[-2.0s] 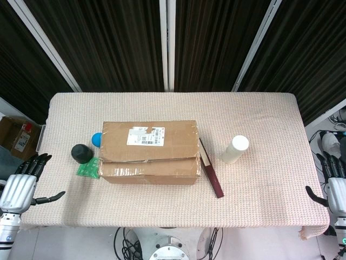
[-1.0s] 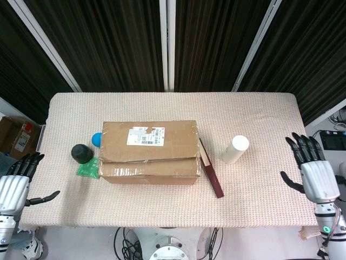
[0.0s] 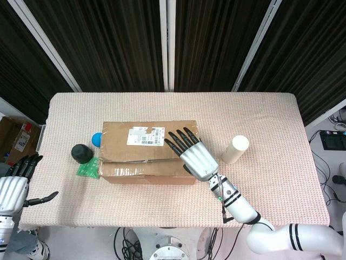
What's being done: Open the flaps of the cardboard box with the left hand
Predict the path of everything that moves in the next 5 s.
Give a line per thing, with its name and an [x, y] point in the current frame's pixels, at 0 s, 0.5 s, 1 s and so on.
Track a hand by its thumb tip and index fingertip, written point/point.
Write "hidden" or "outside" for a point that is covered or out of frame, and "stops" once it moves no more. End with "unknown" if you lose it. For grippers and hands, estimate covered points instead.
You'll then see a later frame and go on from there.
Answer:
brown cardboard box: [149, 152] [149, 152] [148, 152] [147, 142] [149, 138] [149, 148] [149, 152] stops
left robot hand: [58, 192]/[43, 156] [58, 193]/[42, 158] [52, 193]/[35, 157] [47, 192]/[28, 155] [48, 188]/[29, 151] [70, 174]/[61, 133] [119, 161]/[121, 120] [150, 152]/[155, 116] [151, 151]/[154, 119] [152, 153]/[156, 117] [142, 158]/[149, 116]
right robot hand: [184, 166]/[165, 140] [182, 157]/[162, 128] [166, 135]/[149, 109] [167, 113]/[155, 88] [187, 104]/[180, 75] [252, 112]/[255, 83] outside outside outside outside outside

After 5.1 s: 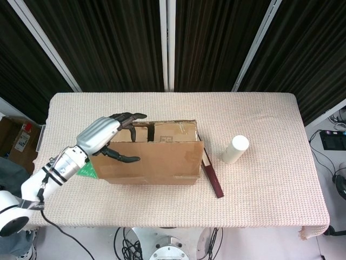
brown cardboard box: [148, 153] [149, 164] [150, 170] [150, 163] [150, 163] [150, 162] [150, 161] [154, 160] [161, 160] [165, 161] [165, 161]
left robot hand: [139, 159]/[146, 116] [134, 181]/[145, 139] [128, 186]/[140, 146] [131, 177]/[139, 140] [146, 175]/[152, 142] [160, 175]/[167, 141] [180, 166]/[188, 126] [198, 167]/[209, 126] [212, 172]/[223, 130] [200, 173]/[211, 131] [177, 173]/[189, 133]

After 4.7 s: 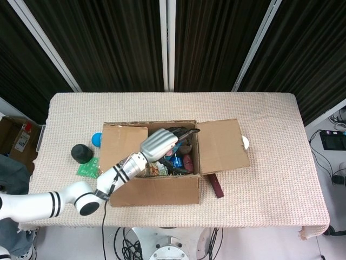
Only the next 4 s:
brown cardboard box: [165, 161] [165, 161] [165, 161] [165, 161] [162, 161] [161, 161] [161, 160] [160, 160] [156, 161]
left robot hand: [190, 172]/[200, 130] [169, 173]/[182, 135] [152, 172]/[168, 140] [150, 168]/[165, 141] [145, 162]/[159, 138] [141, 158]/[157, 128] [131, 151]/[144, 115] [101, 132]/[114, 104] [79, 140]/[82, 99]

